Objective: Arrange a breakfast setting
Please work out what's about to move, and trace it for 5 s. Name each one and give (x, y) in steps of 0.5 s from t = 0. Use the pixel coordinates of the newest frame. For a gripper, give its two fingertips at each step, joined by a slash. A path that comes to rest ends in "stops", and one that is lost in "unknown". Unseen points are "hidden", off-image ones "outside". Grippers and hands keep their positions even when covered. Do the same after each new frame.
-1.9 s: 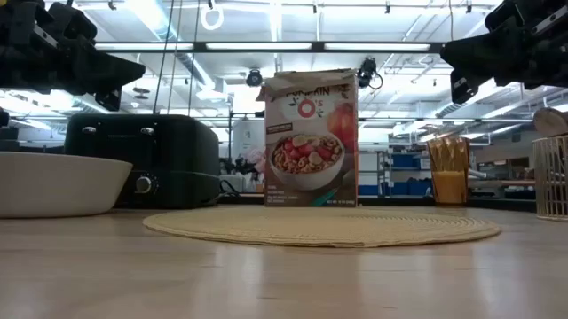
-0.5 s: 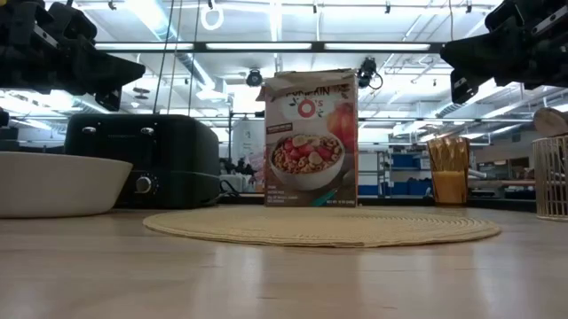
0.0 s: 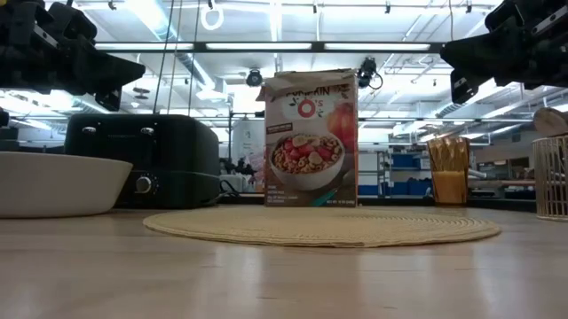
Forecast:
white bowl: (51, 184) (51, 184) (51, 184) (51, 184) (51, 184) (51, 184) (51, 184) (51, 184) (49, 181) (39, 165) (130, 143)
robot's left gripper: (146, 73)/(146, 73) (146, 73)/(146, 73) (146, 73)/(146, 73) outside outside (101, 46)/(105, 41) (67, 99)/(83, 90) (85, 136)/(98, 134) (80, 177)/(94, 185) (60, 178)/(61, 179) (126, 68)/(125, 68)
robot's right gripper: (439, 42)/(435, 47) (438, 44)/(434, 49) (430, 51)/(427, 55) (430, 52)/(427, 55) (429, 55)/(426, 58) (429, 49)/(427, 52) (435, 7)/(432, 13) outside outside outside outside

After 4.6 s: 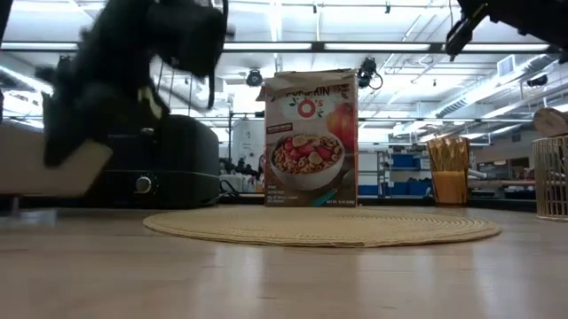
white bowl: (37, 161) (153, 139) (269, 116) (309, 171) (310, 178) (316, 185) stops
robot's left gripper: (46, 161)/(47, 162) (135, 65)/(135, 65) (226, 116)/(225, 116) (256, 173)/(255, 173) (258, 181)/(256, 182) (273, 177)/(265, 181) (250, 134)/(238, 138) outside outside outside outside
robot's right gripper: outside outside outside (421, 8)/(421, 8) (418, 19)/(418, 19) (414, 13)/(413, 13) outside/(401, 14) (357, 9)/(361, 27) (366, 41)/(374, 55) (360, 90)/(362, 100) (335, 91)/(335, 105)

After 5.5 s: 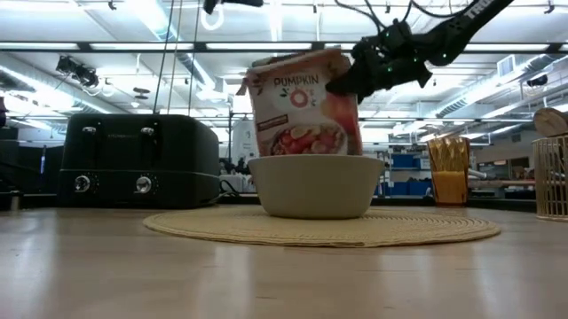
Pumpkin O's cereal box: (307, 130) (299, 127) (297, 127) (297, 125) (297, 118) (297, 58) (291, 9) (292, 3) (294, 0) stops
robot's left gripper: (265, 6)/outside (289, 57)/(297, 49) (278, 56)/(285, 47) (286, 81)/(289, 77) (284, 72)/(284, 72) (283, 12)/(283, 12) outside outside outside stops
robot's right gripper: (324, 80)/(323, 87) (317, 77)/(316, 81) (318, 81)/(317, 83) (318, 83)/(317, 85) (321, 68)/(321, 73) (351, 16)/(352, 33) (366, 41)/(364, 63) (353, 27)/(350, 46) outside/(334, 14) outside/(336, 4) outside

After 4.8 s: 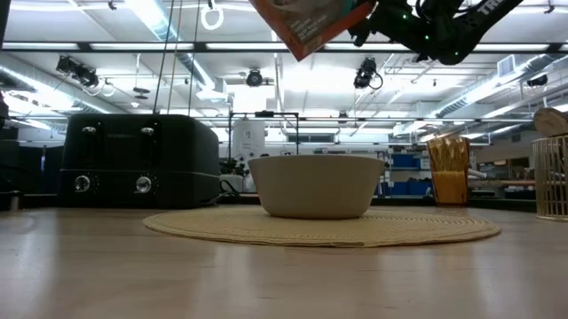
Pumpkin O's cereal box: (297, 0) (297, 0) (312, 0) (330, 0) (361, 1) (381, 9) (391, 19) (411, 31) (415, 49) (407, 61) (401, 67)
robot's right gripper: outside outside outside outside outside outside outside outside/(459, 2) outside/(451, 7) outside/(439, 13) outside/(428, 19)

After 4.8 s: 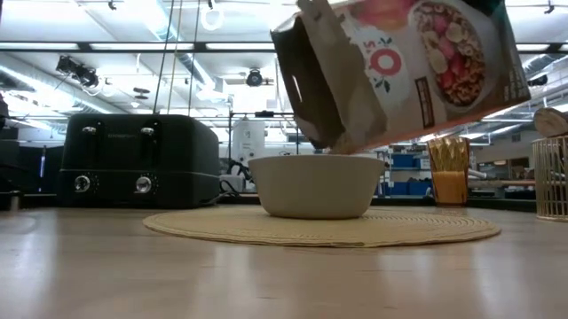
Pumpkin O's cereal box: (403, 66) (398, 68) (393, 71) (395, 65) (406, 63) (401, 69) (399, 65) (410, 75) (404, 67) (396, 65) (391, 73)
robot's left gripper: outside outside outside outside outside (210, 34)/(216, 15) (246, 64)/(257, 44) (269, 75)/(283, 60) (274, 70)/(288, 53) (270, 47)/(281, 27) (268, 49)/(279, 29)
robot's right gripper: outside/(434, 17) outside/(423, 16) outside/(426, 19) outside/(428, 12) outside/(437, 10) outside/(432, 14) outside/(431, 12) outside/(438, 16) outside/(443, 4) outside/(418, 15) outside/(417, 17)

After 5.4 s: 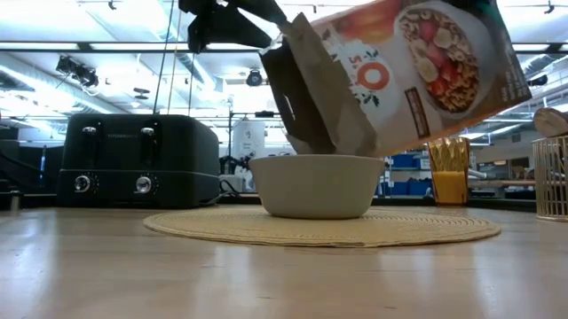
Pumpkin O's cereal box: (398, 80) (392, 82) (405, 58) (414, 31) (414, 13) (409, 2) (397, 0) (366, 0) (295, 49) (293, 108) (293, 128)
robot's left gripper: (272, 44)/(283, 21) (273, 43)/(284, 20) (280, 34)/(292, 8) (299, 12)/outside outside outside outside outside outside (277, 62)/(277, 62) (277, 90)/(277, 90)
robot's right gripper: outside/(426, 22) outside/(422, 25) outside/(435, 11) outside outside outside outside outside outside outside outside

